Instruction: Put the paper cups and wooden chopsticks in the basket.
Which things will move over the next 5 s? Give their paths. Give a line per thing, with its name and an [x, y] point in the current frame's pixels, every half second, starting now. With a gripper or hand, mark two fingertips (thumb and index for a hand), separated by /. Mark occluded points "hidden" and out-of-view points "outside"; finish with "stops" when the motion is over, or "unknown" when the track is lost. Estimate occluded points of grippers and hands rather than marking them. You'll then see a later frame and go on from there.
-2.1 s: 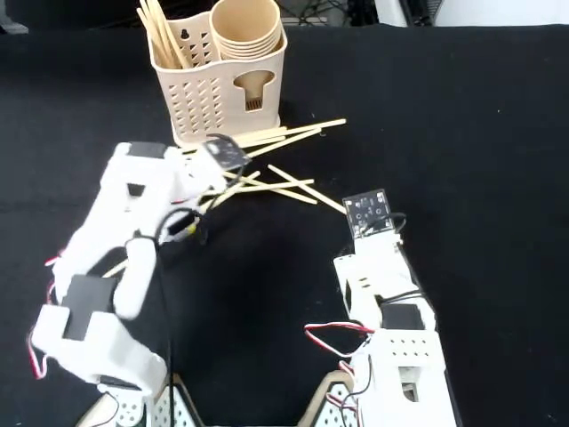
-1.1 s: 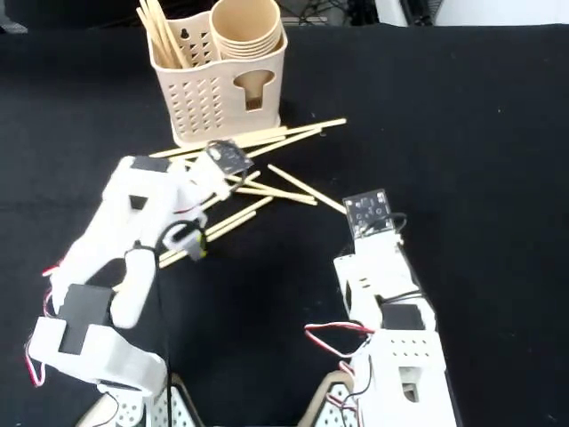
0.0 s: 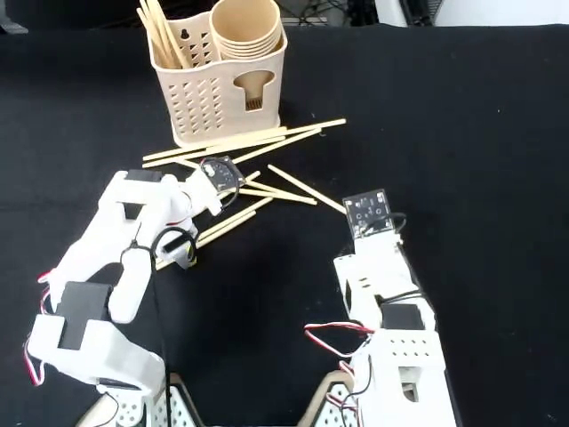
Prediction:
wooden chopstick: [203, 234] [206, 237] [215, 230] [219, 231] [215, 242] [210, 244] [213, 220] [221, 146] [185, 64] [159, 28] [161, 22]
wooden chopstick: [185, 251] [189, 253] [197, 245] [202, 242] [204, 248] [203, 248] [206, 225] [214, 152] [183, 70] [161, 34] [163, 27]
left gripper: [177, 240]/[192, 262] [186, 240]/[200, 257] [194, 235]/[206, 253] [199, 235]/[210, 252] [200, 243]/[209, 256] [200, 244]/[208, 256] [200, 224]/[208, 234] [201, 157]/[209, 164] [171, 63]/[182, 65] [149, 14]/[163, 14] [148, 2]/[162, 1]

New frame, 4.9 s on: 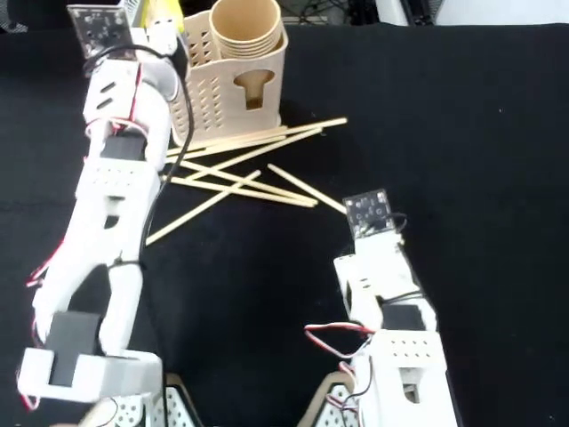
wooden chopstick: [160, 18] [164, 40] [172, 61] stops
wooden chopstick: [162, 23] [166, 44] [175, 62] stops
left gripper: [148, 0]/[162, 0] [149, 11]/[164, 6] [158, 37]/[187, 33] [110, 97]/[142, 93] [105, 190]/[136, 188] [108, 235]/[135, 230] [110, 249]/[134, 242] stops
right gripper: [354, 249]/[366, 246] [354, 249]/[366, 246] [354, 249]/[366, 246] [354, 249]/[366, 246] [355, 244]/[367, 241] [342, 211]/[354, 206] [299, 203]/[312, 189] [273, 214]/[288, 191] [271, 211]/[284, 186] [272, 206]/[282, 186] [273, 201]/[281, 187]

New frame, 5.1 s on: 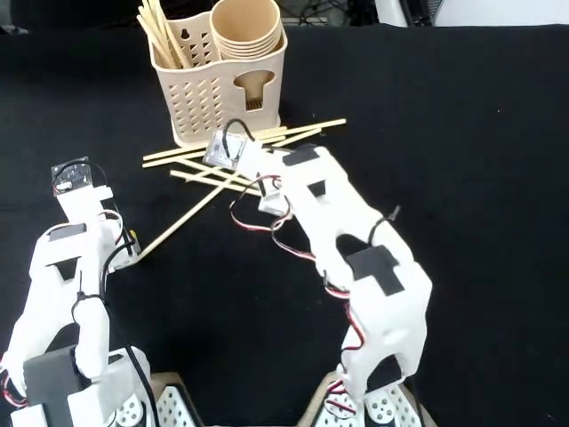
wooden chopstick: [246, 182] [246, 181] [263, 185] [246, 140] [210, 70] [191, 52] [174, 36] [185, 37] [197, 39] [205, 46] [210, 59]
wooden chopstick: [244, 189] [245, 183] [260, 187] [243, 141] [205, 68] [186, 52] [169, 38] [171, 46] [172, 54] [173, 59] [173, 61]
right gripper: [273, 200]/[280, 188] [272, 195]/[277, 187] [292, 207]/[298, 199] [270, 170]/[278, 163] [225, 105]/[234, 100] [200, 81]/[209, 76] [177, 57]/[187, 53] [182, 52]/[197, 44] [187, 46]/[207, 34] [219, 56]/[242, 42] [283, 85]/[305, 71]

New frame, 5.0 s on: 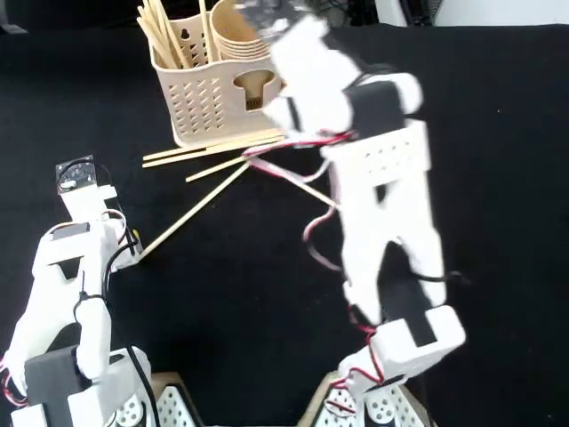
wooden chopstick: [276, 135] [276, 135] [276, 135] [275, 136] [274, 136] [274, 135] [274, 139] [275, 146] stops
left gripper: [113, 249]/[137, 241] [113, 249]/[137, 241] [113, 249]/[137, 241] [113, 249]/[137, 241] [113, 249]/[137, 241] [113, 249]/[137, 241] [113, 249]/[137, 241] [113, 249]/[137, 241] [113, 249]/[137, 241] [106, 226]/[131, 219] [98, 197]/[124, 191]
right gripper: [278, 82]/[300, 68] [355, 125]/[376, 113] [328, 127]/[347, 112] [317, 130]/[335, 113] [313, 130]/[330, 114] [315, 115]/[338, 109] [306, 123]/[330, 118] [304, 138]/[328, 133] [301, 133]/[325, 130] [310, 131]/[334, 129] [323, 130]/[347, 128]
hand on the right: outside [391, 425]/[377, 424] [332, 421]/[315, 395] [320, 422]/[306, 400] [317, 424]/[302, 408] [308, 412]/[285, 391] outside outside outside outside outside

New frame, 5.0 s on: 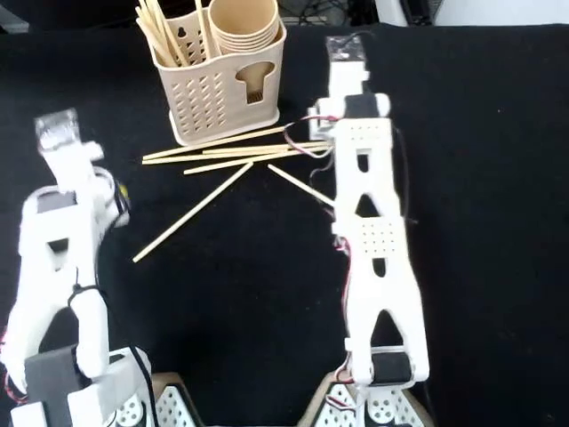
beige plastic basket: [220, 77] [220, 77] [220, 77] [220, 78] [221, 78] [229, 79] [239, 80] stops
stack of paper cups: [245, 35] [245, 35] [245, 35] [246, 35] [246, 36] [253, 35] [263, 35] stops
wooden chopstick: [172, 61] [172, 61] [172, 61] [172, 61] [174, 62] [185, 67] [201, 73] [201, 73] [201, 73] [200, 73] [194, 71]
wooden chopstick: [175, 62] [175, 62] [175, 62] [176, 63] [177, 64] [188, 68] [204, 74] [204, 74] [204, 74] [203, 73] [197, 72]
wooden chopstick: [208, 56] [208, 56] [208, 56] [208, 56] [209, 57] [213, 61] [212, 70] [208, 72] [208, 72] [207, 72] [203, 70]
wooden chopstick: [172, 60] [172, 60] [172, 60] [173, 60] [174, 61] [183, 67] [199, 74] [199, 74] [199, 74] [198, 73] [192, 72]
wooden chopstick: [215, 143] [215, 143] [215, 143] [216, 145] [218, 150] [223, 161] [229, 173] stops
wooden chopstick: [215, 157] [215, 157] [215, 157] [216, 158] [217, 162] [224, 170] [229, 184] stops
left gripper: [98, 197]/[124, 191] [116, 143]/[141, 137] [138, 141]/[161, 135] [142, 141]/[165, 136] [149, 155]/[172, 151] [160, 173]/[182, 170] [169, 193]/[192, 192] [146, 176]/[171, 172] [141, 122]/[166, 117] [162, 105]/[185, 104] [164, 103]/[186, 102]
right gripper: [323, 130]/[347, 128] [336, 128]/[360, 126] [342, 125]/[366, 124] [345, 121]/[369, 120] [354, 111]/[378, 110] [357, 103]/[381, 102] [357, 103]/[381, 102] [355, 66]/[379, 66] [343, 45]/[368, 45] [324, 49]/[349, 47] [308, 64]/[332, 59]
hand on the right: outside outside outside outside outside outside outside [376, 408]/[365, 351] [334, 393]/[316, 344] [313, 398]/[289, 349] [292, 412]/[257, 380]

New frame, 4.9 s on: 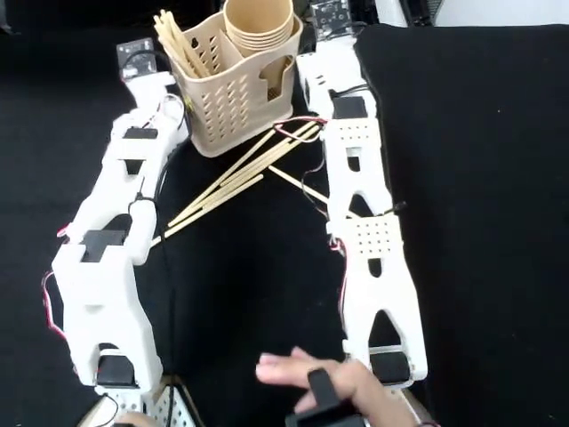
beige plastic basket: [236, 79] [232, 82] [233, 83] [234, 83] [234, 83] [239, 82] [246, 83] stops
stack of paper cups: [260, 34] [256, 39] [257, 40] [258, 40] [258, 40] [263, 39] [269, 37] stops
wooden chopstick: [196, 71] [185, 68] [186, 70] [187, 70] [187, 70] [197, 73] [209, 77] [213, 78] stops
wooden chopstick: [199, 72] [188, 69] [189, 71] [189, 71] [189, 71] [200, 74] [212, 78] [216, 79] stops
wooden chopstick: [204, 70] [196, 68] [197, 70] [197, 70] [197, 70] [206, 72] [215, 76] stops
wooden chopstick: [195, 72] [183, 69] [185, 71] [185, 71] [185, 71] [196, 74] [207, 78] [212, 79] stops
wooden chopstick: [196, 216] [196, 216] [196, 216] [196, 216] [196, 216] [196, 216] [204, 227] [213, 239] [217, 243] stops
wooden chopstick: [228, 173] [230, 173] [230, 173] [230, 173] [230, 173] [230, 173] [239, 179] [243, 185] stops
wooden chopstick: [229, 185] [229, 185] [229, 185] [229, 185] [229, 185] [229, 185] [234, 194] [239, 202] stops
left gripper: [166, 104]/[188, 103] [156, 100]/[177, 96] [153, 107]/[174, 103] [143, 163]/[166, 158] [147, 185]/[171, 183] [177, 194]/[200, 195] [194, 205]/[217, 209] [198, 231]/[221, 236] [161, 239]/[187, 241] [131, 239]/[157, 237] [125, 242]/[151, 238]
right gripper: [309, 58]/[333, 52] [304, 91]/[327, 85] [303, 88]/[327, 82] [338, 89]/[363, 85] [365, 57]/[395, 56] [393, 24]/[427, 24] [421, 21]/[459, 22] [432, 22]/[471, 24] [416, 71]/[448, 74] [378, 143]/[405, 139] [343, 213]/[365, 199]
hand on the right: [295, 408]/[258, 371] [280, 425]/[256, 416] outside outside outside outside outside outside outside outside outside

